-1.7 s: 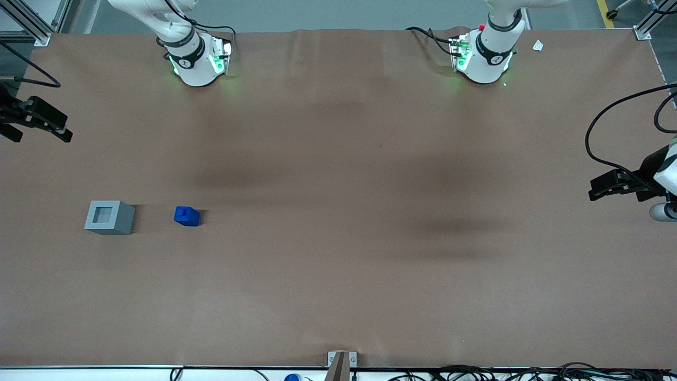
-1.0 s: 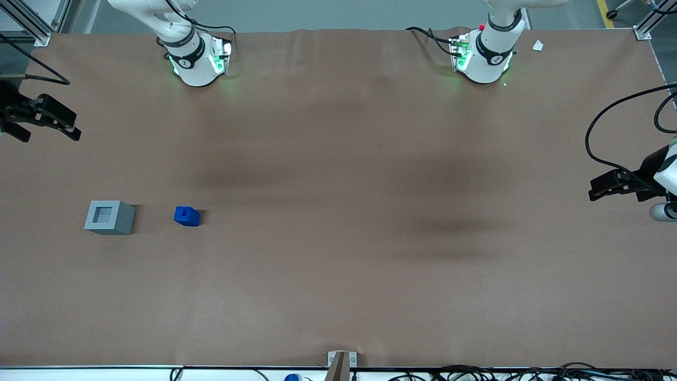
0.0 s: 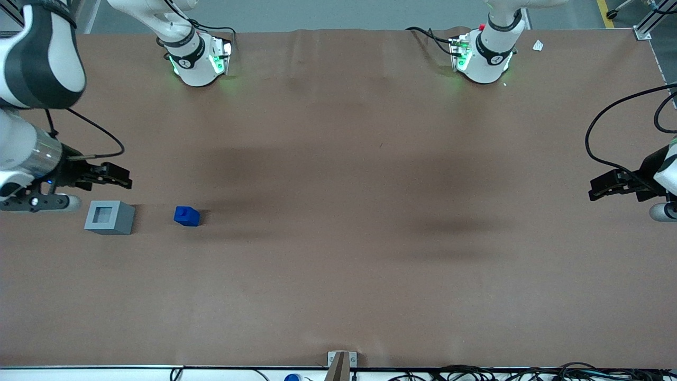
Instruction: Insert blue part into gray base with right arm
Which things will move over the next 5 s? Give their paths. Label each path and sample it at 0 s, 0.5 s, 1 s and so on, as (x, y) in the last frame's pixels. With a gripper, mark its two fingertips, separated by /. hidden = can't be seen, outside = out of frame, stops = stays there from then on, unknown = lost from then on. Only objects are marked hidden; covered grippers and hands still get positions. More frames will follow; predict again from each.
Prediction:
blue part: (187, 216) (187, 216) (187, 216) (187, 216) (187, 216) (187, 216) (181, 217) (150, 219) (112, 219) (106, 217) (99, 215)
gripper: (93, 187)/(130, 185) (132, 206)/(164, 204) (159, 212)/(188, 209) (164, 216)/(192, 214) (168, 218)/(195, 216) (173, 218)/(194, 216) (170, 217)/(185, 216) (138, 220)/(153, 221) (97, 219)/(113, 219) (76, 213)/(92, 214) (82, 213)/(97, 213)

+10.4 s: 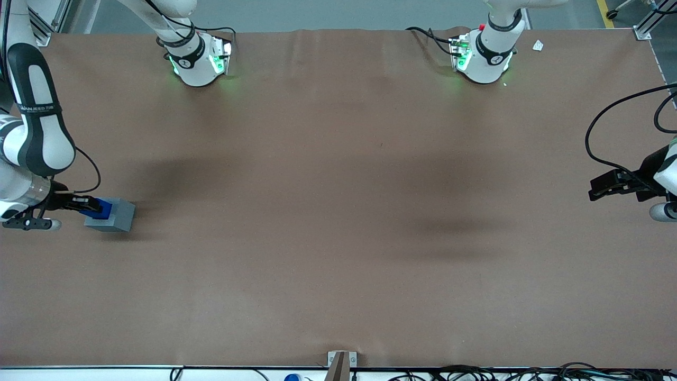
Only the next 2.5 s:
gripper: (86, 210)/(102, 210) (77, 212)/(104, 213) (63, 215)/(93, 214) (62, 212)/(94, 211) (68, 208)/(104, 207) (45, 192)/(86, 190)

